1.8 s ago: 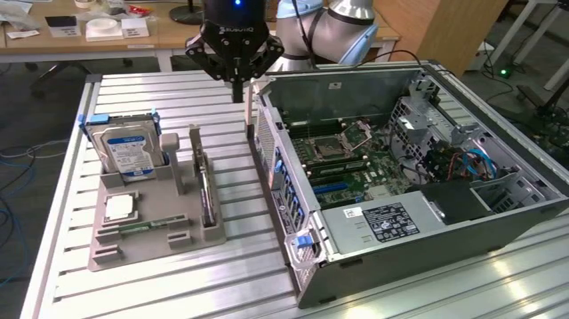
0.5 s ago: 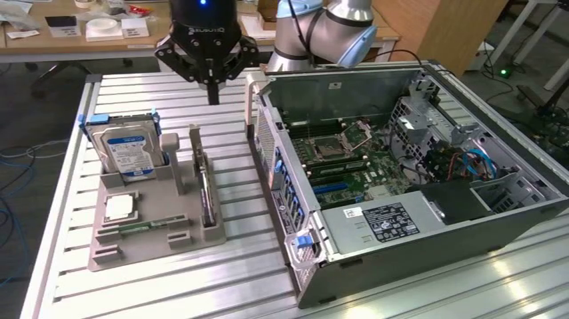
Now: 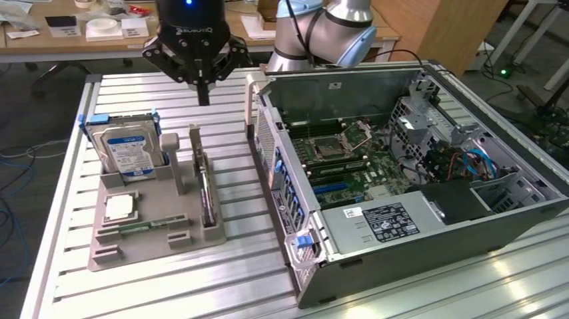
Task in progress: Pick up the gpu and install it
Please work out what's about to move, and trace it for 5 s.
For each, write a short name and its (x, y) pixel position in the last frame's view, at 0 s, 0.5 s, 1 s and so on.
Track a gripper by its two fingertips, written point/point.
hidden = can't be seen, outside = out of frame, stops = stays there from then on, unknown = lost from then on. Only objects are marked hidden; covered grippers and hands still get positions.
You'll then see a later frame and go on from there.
gripper: (204, 102)/(204, 102) (195, 103)/(194, 103) (185, 104)/(185, 104) (179, 104)/(179, 104) (179, 104)/(179, 104) (179, 104)/(179, 104) (179, 104)/(178, 105) (186, 104)/(172, 105) (192, 103)/(165, 104) (198, 101)/(158, 103) (198, 103)/(154, 105)

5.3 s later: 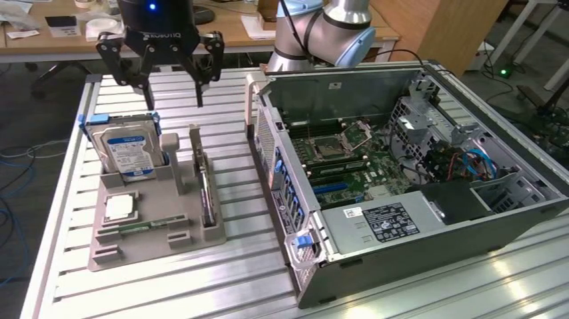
gripper: (197, 104)/(153, 106) (197, 106)/(153, 108) (198, 108)/(154, 110) (198, 109)/(154, 111) (199, 113)/(155, 115) (200, 117)/(157, 120) (201, 121)/(159, 124) (202, 125)/(160, 128) (202, 129)/(161, 132) (203, 133)/(162, 136) (204, 136)/(163, 139)

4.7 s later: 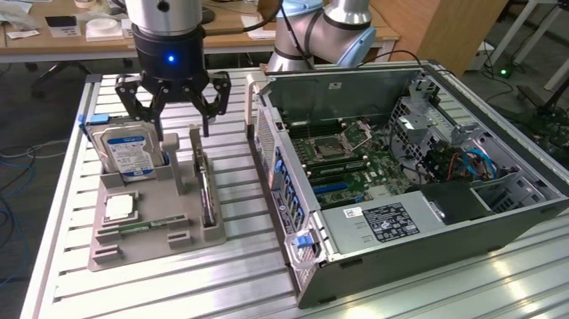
gripper: (203, 134)/(162, 137) (204, 137)/(163, 140) (204, 139)/(164, 143) (205, 140)/(164, 144) (205, 141)/(164, 144) (205, 141)/(165, 145) (206, 141)/(166, 145) (207, 141)/(167, 146) stops

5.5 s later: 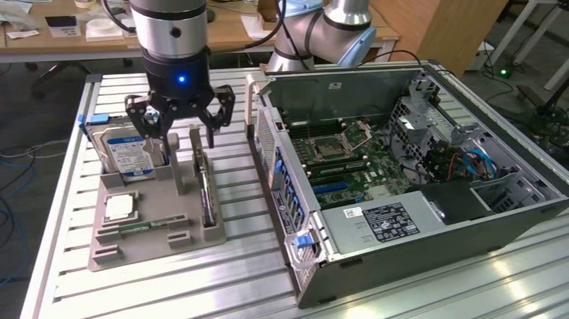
gripper: (208, 145)/(169, 152) (209, 148)/(171, 154) (210, 150)/(171, 156) (211, 153)/(172, 159) (211, 155)/(172, 161) (211, 156)/(173, 162) (215, 157)/(177, 163) stops

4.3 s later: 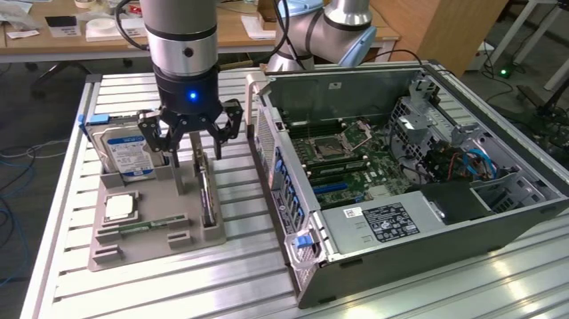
gripper: (216, 157)/(178, 163) (216, 158)/(178, 164) (216, 161)/(179, 168) (216, 165)/(180, 172) (217, 169)/(180, 176) (217, 173)/(181, 180) (217, 177)/(182, 184) (218, 182)/(183, 189) (218, 185)/(184, 192) (219, 188)/(185, 195) (220, 190)/(185, 196)

